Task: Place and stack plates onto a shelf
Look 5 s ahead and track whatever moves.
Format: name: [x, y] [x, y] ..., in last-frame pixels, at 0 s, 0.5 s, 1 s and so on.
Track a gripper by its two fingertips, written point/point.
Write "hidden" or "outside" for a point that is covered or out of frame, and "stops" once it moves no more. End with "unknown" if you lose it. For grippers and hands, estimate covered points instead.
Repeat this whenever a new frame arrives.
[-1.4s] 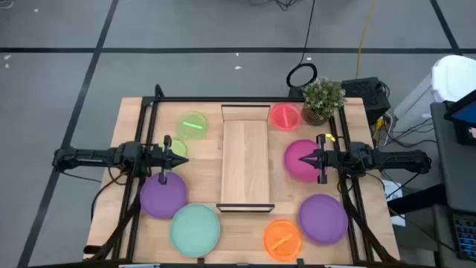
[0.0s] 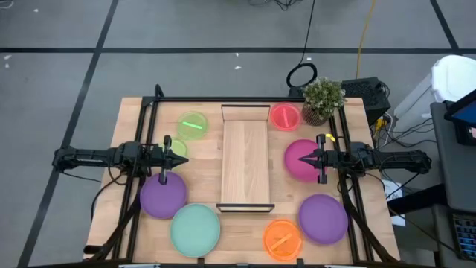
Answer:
robot's left gripper: [188, 161]/[188, 161] [188, 161]/[188, 161] [188, 161]/[188, 161] [188, 161]/[188, 161] [188, 161]/[188, 161] [188, 161]/[188, 161] [188, 161]/[188, 161] [188, 159]/[188, 159] [188, 159]/[188, 159] [188, 157]/[188, 157] [181, 147]/[181, 147]
robot's right gripper: [298, 160]/[298, 160] [298, 160]/[298, 160] [298, 160]/[298, 160] [298, 160]/[298, 160] [298, 160]/[298, 160] [298, 159]/[298, 159] [301, 155]/[301, 155] [301, 145]/[301, 145] [291, 132]/[291, 132] [280, 140]/[280, 140] [279, 146]/[279, 146]

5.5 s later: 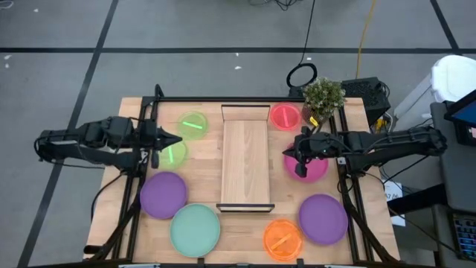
pink plate: [306, 160] [306, 160] [306, 160] [306, 160] [305, 159] [303, 158] [301, 157] [291, 155] [270, 147] [251, 143] [242, 141]
robot's left gripper: [184, 139]/[184, 139] [198, 153]/[198, 153] [205, 163]/[205, 163] [205, 164]/[205, 164] [207, 163]/[207, 163] stops
robot's right gripper: [283, 153]/[283, 153] [291, 163]/[291, 163] [296, 175]/[296, 172] [295, 181]/[296, 175] [297, 181]/[297, 177] [298, 181]/[298, 180] [299, 180]/[299, 180] [295, 178]/[295, 178] [281, 169]/[281, 169] [262, 166]/[262, 166] [256, 160]/[256, 160]

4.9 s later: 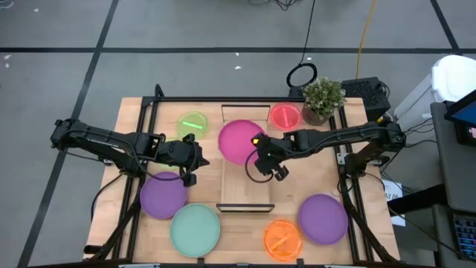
pink plate: [242, 142] [243, 137] [244, 135] stops
robot's left gripper: [209, 163]/[209, 163] [210, 159]/[210, 159] [210, 159]/[210, 159] [210, 159]/[210, 159] [209, 159]/[209, 160] [208, 160]/[208, 160] [208, 160]/[208, 160] [208, 160]/[208, 160] [205, 162]/[205, 162] [195, 161]/[196, 161] [184, 160]/[184, 161]
robot's right gripper: [256, 161]/[256, 161] [257, 154]/[257, 154] [256, 151]/[256, 151] [257, 150]/[256, 150] [257, 149]/[256, 148] [256, 152]/[254, 149] [255, 153]/[254, 150] [255, 153]/[254, 150] [255, 153]/[254, 150] [266, 160]/[265, 156] [273, 156]/[273, 152]

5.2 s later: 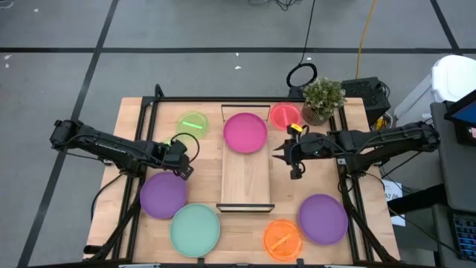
translucent green plate: [171, 153] [171, 153] [171, 153] [171, 153] [171, 153] [171, 152] [172, 152] [186, 150] [195, 147] [215, 147] [234, 153]
robot's left gripper: [184, 161]/[185, 162] [185, 163]/[188, 167] [183, 160]/[188, 164] [180, 161]/[185, 165] [181, 161]/[184, 164] [182, 162]/[182, 162] [180, 161]/[180, 161] [189, 158]/[190, 158] [195, 157]/[195, 157] [210, 160]/[210, 161] [221, 168]/[221, 168]
robot's right gripper: [272, 155]/[272, 151] [270, 154]/[270, 150] [268, 151]/[268, 147] [268, 151]/[268, 147] [268, 151]/[268, 147] [268, 151]/[268, 147] [268, 151]/[268, 147] [270, 153]/[270, 149] [275, 159]/[275, 156] [279, 174]/[278, 169] [282, 180]/[282, 176]

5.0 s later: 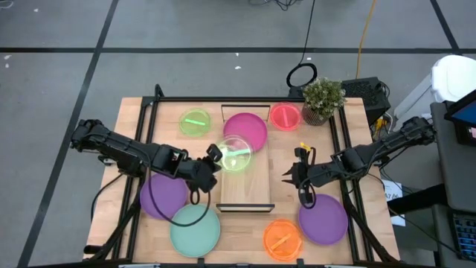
translucent green plate: [234, 153] [239, 164] [241, 172] [243, 174] [245, 176] stops
robot's left gripper: [221, 168]/[221, 168] [223, 176]/[223, 176] [225, 183]/[225, 183] [226, 185]/[226, 185] [226, 185]/[226, 185] [231, 186]/[231, 186] [231, 187]/[231, 187] [232, 186]/[230, 188] [231, 187]/[230, 189] [224, 183]/[223, 185] [212, 167]/[212, 170]

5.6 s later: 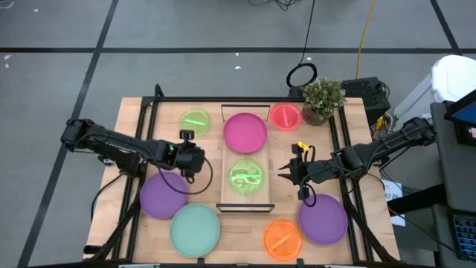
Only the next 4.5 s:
robot's left gripper: [198, 147]/[198, 150] [193, 147]/[194, 150] [193, 149]/[194, 152] [193, 152]/[194, 155] [193, 155]/[194, 158] [194, 160]/[194, 163] stops
robot's right gripper: [278, 174]/[278, 170] [279, 174]/[278, 170] [280, 175]/[280, 171] [287, 193]/[286, 189] [292, 219]/[292, 215] [294, 230]/[293, 226] [304, 220]/[304, 217] [310, 215]/[310, 212] [322, 199]/[322, 196] [318, 198]/[318, 192]

